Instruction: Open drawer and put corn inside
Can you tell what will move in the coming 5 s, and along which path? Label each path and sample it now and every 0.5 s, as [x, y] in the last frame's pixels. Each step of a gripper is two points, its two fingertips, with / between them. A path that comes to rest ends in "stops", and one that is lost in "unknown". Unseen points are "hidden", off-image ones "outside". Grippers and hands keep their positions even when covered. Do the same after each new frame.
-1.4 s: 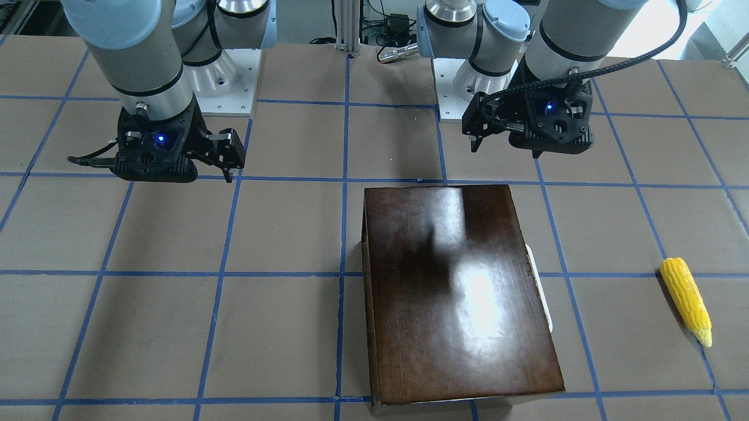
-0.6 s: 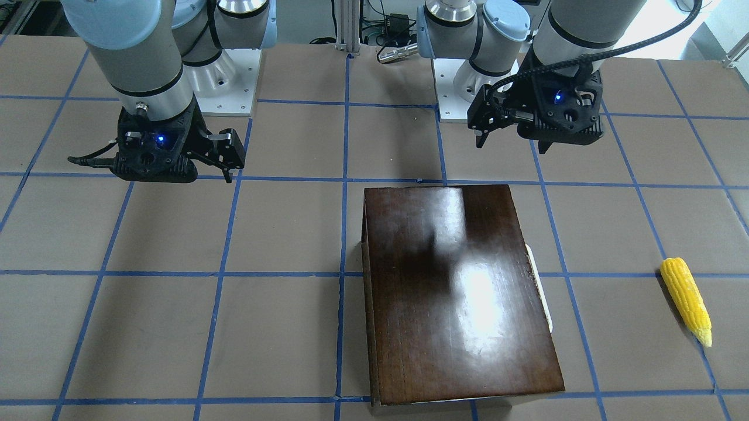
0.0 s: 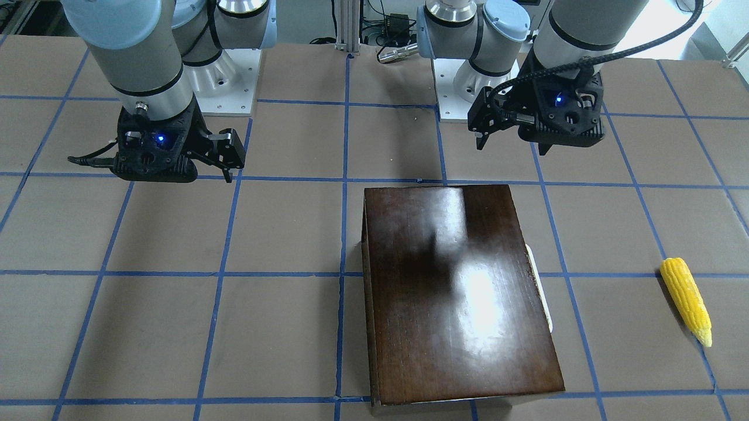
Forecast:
robot's left gripper: [537, 151]/[480, 146] [537, 152]/[480, 147] [541, 155]/[484, 151] [554, 162]/[498, 158] [621, 182]/[565, 177] [650, 215]/[599, 207] [634, 242]/[588, 233] [618, 261]/[576, 253] [593, 280]/[555, 271] [576, 285]/[539, 276] [571, 289]/[535, 279]

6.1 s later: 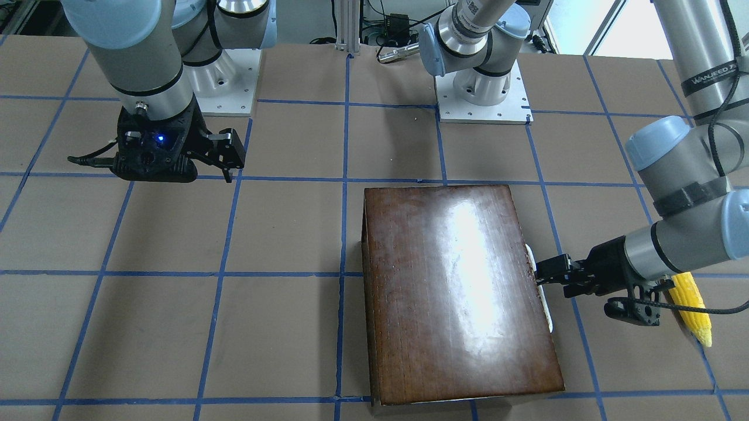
wooden drawer with white handle: [497, 290] [500, 290] [502, 291] [504, 291] [507, 291] [515, 291] [523, 291] [532, 291] [541, 290] [551, 290] [562, 290]
robot's left gripper: [562, 292]/[528, 283] [565, 299]/[530, 289] [571, 301]/[536, 291] [576, 302]/[541, 292] [577, 302]/[542, 291] [585, 300]/[550, 290] [594, 299]/[558, 288] [603, 299]/[567, 287] [617, 301]/[580, 287] [629, 299]/[592, 285] [641, 298]/[604, 282]

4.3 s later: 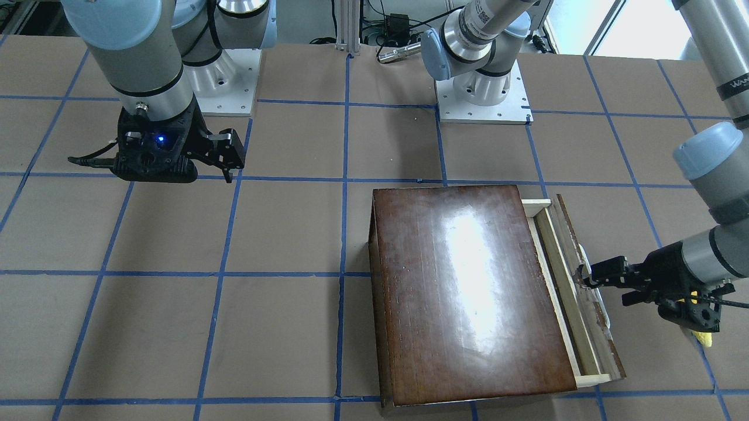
wooden drawer with white handle: [547, 290] [557, 290] [568, 290] stops
robot's left gripper: [625, 299]/[588, 285] [636, 298]/[598, 284] [646, 297]/[608, 282] [655, 296]/[616, 280] [705, 279]/[663, 266] [743, 270]/[698, 261] [732, 281]/[689, 276] [722, 282]/[682, 280] [713, 282]/[675, 286] [705, 287]/[670, 292] [692, 290]/[673, 293]

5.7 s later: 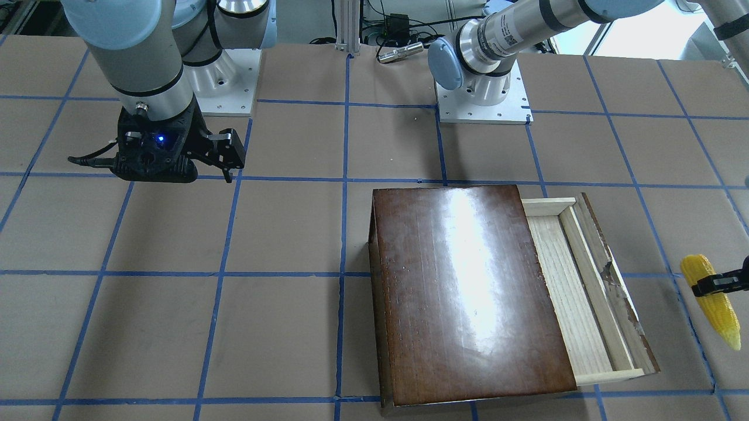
yellow corn cob: [712, 301] [725, 292] [726, 290] [686, 291] [637, 292] [597, 291] [581, 288] [576, 292] [570, 295] stops
robot's left gripper: [713, 290]/[695, 292] [728, 283]/[715, 284] [717, 280]/[703, 280] [675, 279]/[661, 280] [624, 280]/[611, 282] [594, 278]/[582, 280] [581, 276]/[569, 277] [576, 284]/[563, 285] [593, 282]/[554, 287] [616, 274]/[570, 280] [622, 249]/[568, 251]

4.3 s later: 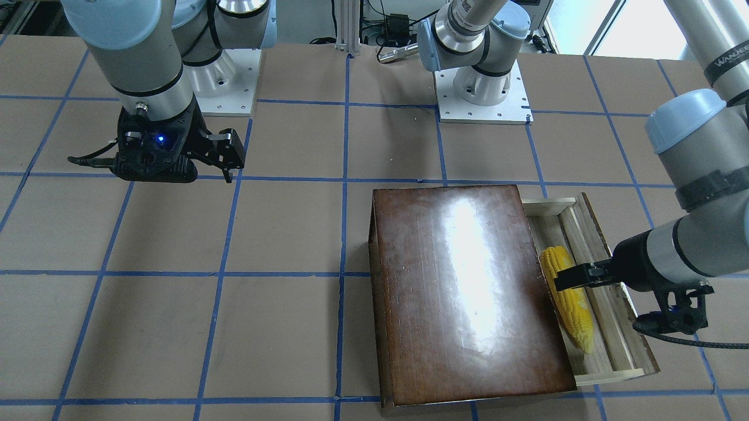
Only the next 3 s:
robot's left gripper: [602, 279]/[557, 285] [633, 261]/[583, 266] [596, 236]/[537, 235] [553, 213]/[495, 209] [541, 194]/[486, 191] [533, 187]/[478, 184] [530, 183]/[476, 180]

